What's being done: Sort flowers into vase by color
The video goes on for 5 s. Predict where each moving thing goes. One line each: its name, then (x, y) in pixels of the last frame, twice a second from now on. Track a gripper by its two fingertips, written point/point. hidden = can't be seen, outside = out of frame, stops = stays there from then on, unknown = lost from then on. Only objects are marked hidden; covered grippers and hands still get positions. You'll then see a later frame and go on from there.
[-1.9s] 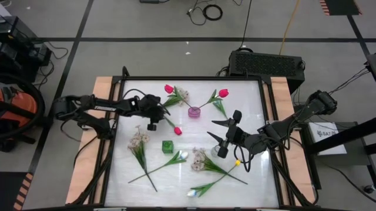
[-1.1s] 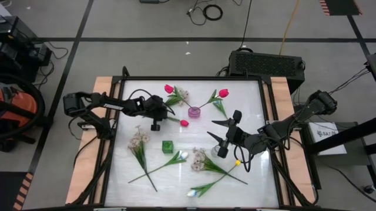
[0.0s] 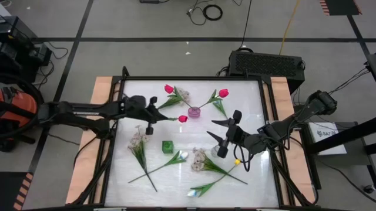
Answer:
red tulip: (170, 119) (162, 116) (160, 124) (169, 130) (173, 127) (184, 115) (190, 101) (190, 97) (191, 93) stops
robot's left gripper: (167, 119)/(167, 119) (165, 116)/(165, 116) (166, 126)/(166, 126) (173, 131)/(173, 131) (175, 128)/(174, 129) (172, 115)/(172, 124) (166, 119)/(166, 128) stops
robot's right gripper: (207, 131)/(211, 121) (199, 133)/(202, 123) (183, 133)/(187, 123) (173, 134)/(176, 124) (173, 130)/(173, 129) (186, 118)/(186, 118) (192, 103)/(192, 103) (191, 101)/(191, 101) (192, 99)/(192, 99) stops

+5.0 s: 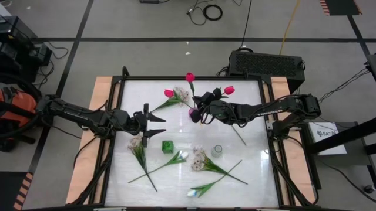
red tulip: (193, 91) (182, 104) stops
robot's left gripper: (166, 121)/(166, 130) (166, 121)/(166, 130) (166, 121)/(166, 130) (165, 117)/(166, 125) (159, 97)/(161, 104) (169, 91)/(169, 91) (177, 76)/(178, 77) (162, 68)/(162, 68) (157, 99)/(157, 99) (155, 114)/(155, 115) (154, 107)/(156, 110)
robot's right gripper: (193, 97)/(194, 97) (191, 94)/(195, 91) (188, 99)/(193, 92) (188, 101)/(194, 91) (197, 121)/(201, 111) (198, 121)/(200, 113) (198, 121)/(200, 113) (209, 126)/(211, 119) (219, 125)/(223, 119) (228, 126)/(232, 121) (226, 124)/(231, 119)

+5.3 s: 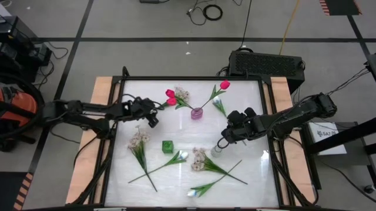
white blossom bunch: (172, 100) (172, 100) (172, 98) (163, 80) (145, 72) (135, 99) (136, 122) (144, 133) (151, 141) (149, 135) (147, 129)
robot's left gripper: (153, 108)/(157, 113) (156, 107)/(160, 112) (159, 108)/(159, 109) (155, 93)/(155, 93) (144, 88)/(144, 89) (138, 121)/(138, 121) (150, 137)/(150, 138) (157, 150)/(157, 150) (158, 150)/(157, 151) (158, 138)/(156, 146) (159, 128)/(158, 142)
robot's right gripper: (228, 122)/(233, 118) (228, 124)/(233, 120) (227, 124)/(232, 120) (227, 124)/(232, 120) (223, 124)/(228, 120) (201, 130)/(203, 123) (171, 144)/(173, 136) (155, 150)/(157, 141) (155, 151)/(156, 147) (163, 147)/(163, 147) (165, 143)/(165, 143)

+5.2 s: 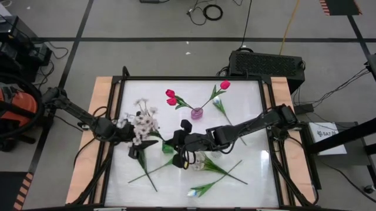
white blossom bunch: (146, 127) (145, 128) (149, 128) (156, 127) (159, 127) (163, 127) (166, 126) stops
robot's left gripper: (160, 128)/(158, 141) (158, 131)/(157, 137) (155, 135)/(155, 135) (159, 136)/(159, 137) (161, 134)/(161, 134) (164, 135)/(165, 136) (161, 133)/(162, 141) (150, 149)/(149, 158) (144, 164)/(144, 170) (139, 164)/(141, 169) (142, 140)/(146, 145)
robot's right gripper: (165, 142)/(165, 142) (166, 141)/(166, 141) (169, 147)/(170, 141) (174, 157)/(176, 147) (175, 156)/(177, 147) (175, 157)/(177, 148) (177, 159)/(179, 150) (181, 161)/(182, 152) (181, 162)/(183, 152) (181, 159)/(182, 150) (180, 158)/(181, 148)

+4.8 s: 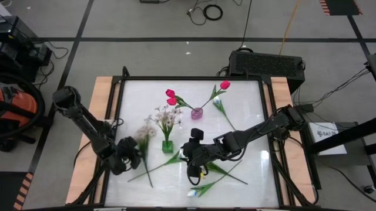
white blossom bunch: (144, 147) (146, 144) (148, 142) (150, 139) (151, 137) (151, 137) (150, 137) (150, 136) (147, 126) (142, 112) (134, 96)
robot's left gripper: (139, 151)/(143, 156) (144, 143)/(148, 147) (142, 146)/(147, 150) (144, 143)/(148, 146) (145, 141)/(145, 141) (142, 140)/(142, 140) (140, 138)/(145, 144) (141, 137)/(146, 144) (141, 136)/(142, 136) (137, 118)/(137, 118) (130, 104)/(131, 104)

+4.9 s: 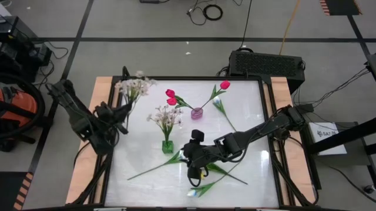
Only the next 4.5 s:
white blossom bunch: (133, 95) (134, 107) (127, 145) (144, 171) (148, 172) (143, 163) (138, 161) (134, 161) (137, 156) (145, 148)
robot's left gripper: (131, 105)/(131, 105) (136, 117)/(136, 118) (136, 152)/(136, 153) (156, 162)/(156, 163) (156, 165)/(155, 167) (160, 155)/(159, 166) (167, 150)/(166, 162) (164, 154)/(164, 157) (161, 153)/(161, 153) (162, 140)/(163, 141)
robot's right gripper: (180, 159)/(181, 150) (174, 160)/(175, 150) (161, 160)/(162, 149) (158, 169)/(157, 154) (158, 161)/(158, 160) (164, 159)/(164, 159) (166, 157)/(166, 157) (167, 157)/(167, 156) (183, 164)/(184, 153) (187, 168)/(187, 157)

